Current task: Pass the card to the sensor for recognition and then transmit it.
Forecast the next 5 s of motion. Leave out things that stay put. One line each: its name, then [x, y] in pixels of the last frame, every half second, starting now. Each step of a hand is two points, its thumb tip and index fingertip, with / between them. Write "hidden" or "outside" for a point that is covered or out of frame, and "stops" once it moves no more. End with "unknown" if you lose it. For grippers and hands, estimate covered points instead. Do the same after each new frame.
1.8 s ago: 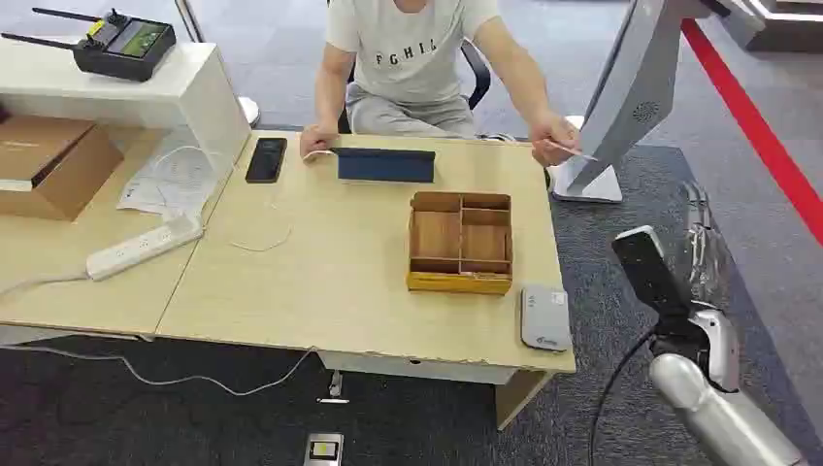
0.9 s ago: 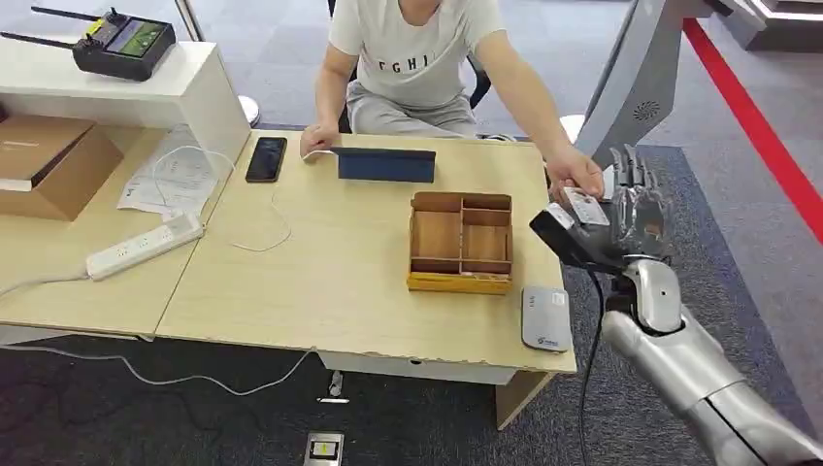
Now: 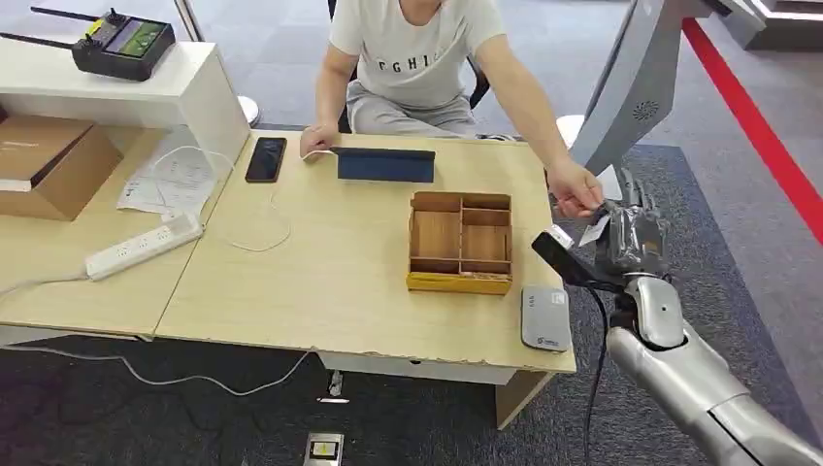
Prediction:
white card: [595, 230] [594, 236] [588, 265] [581, 295] [576, 304] [578, 313] [601, 286] [634, 222] [603, 184] [544, 168] [518, 168]
robot hand: [599, 219]/[608, 202] [598, 227]/[604, 207] [590, 256]/[597, 237] [581, 286]/[590, 266] [578, 297]/[584, 279] [580, 305]/[587, 289] [604, 276]/[612, 260] [637, 211]/[646, 192] [604, 173]/[611, 152] [542, 157]/[546, 136] [520, 168]/[520, 143]
human hand on the right: [595, 205]/[586, 211] [532, 189]/[530, 200] [518, 189]/[522, 198] [504, 188]/[514, 196] [504, 189]/[514, 197] [504, 189]/[514, 197] [504, 189]/[514, 196] [510, 173]/[518, 182] [516, 151]/[529, 165] [505, 155]/[527, 173] [493, 156]/[510, 172]

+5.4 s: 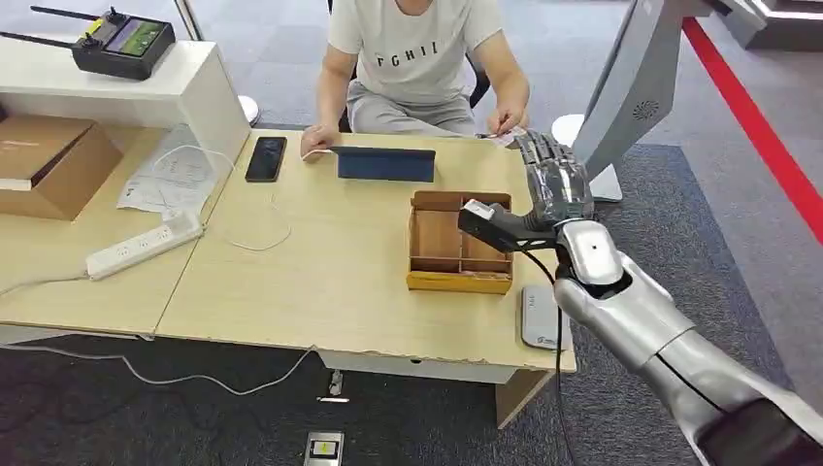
white card: [509, 135] [478, 162] [468, 158] stops
robot hand: [522, 180]/[518, 135] [556, 232]/[559, 169] [517, 293]/[562, 210] [486, 312]/[523, 228] [475, 315]/[497, 235] [472, 309]/[487, 232] [471, 303]/[483, 228] [473, 300]/[483, 228] [478, 301]/[487, 231] [481, 304]/[488, 235] [482, 307]/[488, 239]
human hand on the left: [329, 145]/[315, 156] [329, 145]/[315, 156] [329, 145]/[315, 156] [329, 145]/[315, 156] [329, 145]/[315, 155] [329, 144]/[315, 154] [329, 144]/[315, 154] [329, 144]/[315, 154] [328, 142]/[315, 150] [333, 136]/[321, 141] [360, 134]/[349, 140]
human hand on the right: [494, 133]/[504, 134] [471, 156]/[482, 162] [463, 154]/[469, 163] [463, 151]/[469, 165] [461, 155]/[464, 177] [460, 153]/[465, 175] [460, 151]/[466, 175] [460, 150]/[467, 176] [461, 149]/[468, 176] [454, 138]/[459, 164] [404, 90]/[402, 107]

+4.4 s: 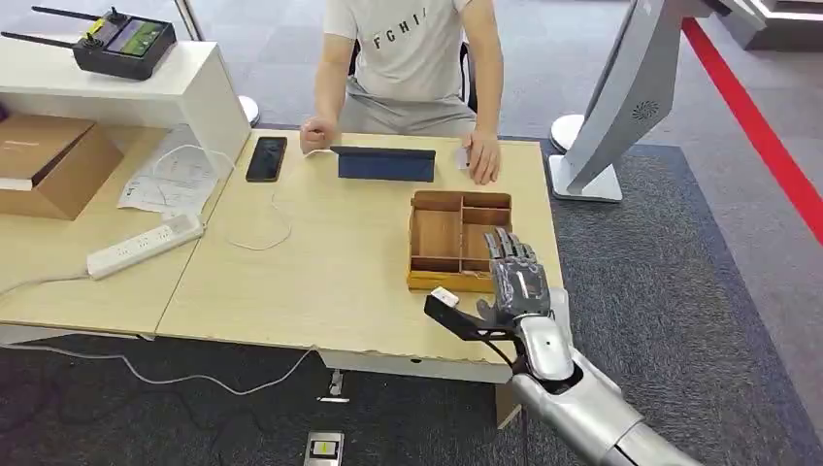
thin brownish card: [485, 275] [485, 275] [485, 275] [485, 275] [485, 276] [487, 279] [488, 279] [488, 279] [482, 260] [472, 229] [461, 197]
robot hand: [481, 304]/[487, 234] [482, 307]/[488, 238] [483, 309]/[489, 243] [485, 308]/[491, 249] [489, 291]/[496, 263] [487, 284]/[493, 265] [487, 282]/[493, 263] [487, 280]/[494, 261] [482, 258]/[486, 239] [472, 222]/[473, 203] [463, 187]/[460, 167]
human hand on the left: [328, 136]/[315, 142] [355, 134]/[344, 140] [382, 132]/[372, 139] [401, 130]/[392, 138] [387, 131]/[377, 139] [370, 131]/[360, 139] [352, 128]/[343, 136] [333, 125]/[325, 134] [326, 126]/[318, 134] [327, 129]/[318, 137] [329, 133]/[319, 140]
human hand on the right: [464, 148]/[471, 175] [414, 100]/[413, 119] [363, 51]/[356, 62] [320, 17]/[307, 22] [306, 38]/[295, 44] [308, 48]/[296, 48] [342, 37]/[331, 38] [377, 25]/[365, 27] [407, 19]/[399, 20] [435, 16]/[432, 15] [462, 14]/[465, 10]

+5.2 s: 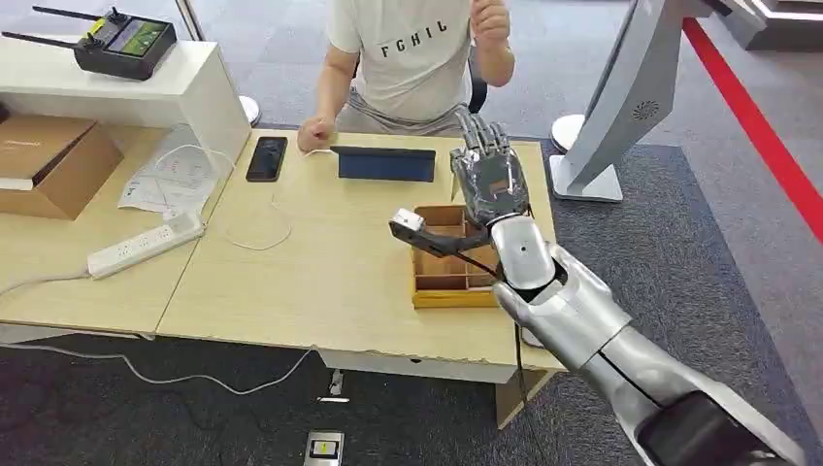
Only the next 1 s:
robot hand: [459, 173]/[455, 153] [458, 175]/[456, 145] [457, 177]/[456, 136]
human hand on the right: [473, 13]/[478, 8] [465, 73]/[471, 75] [456, 133]/[464, 143]

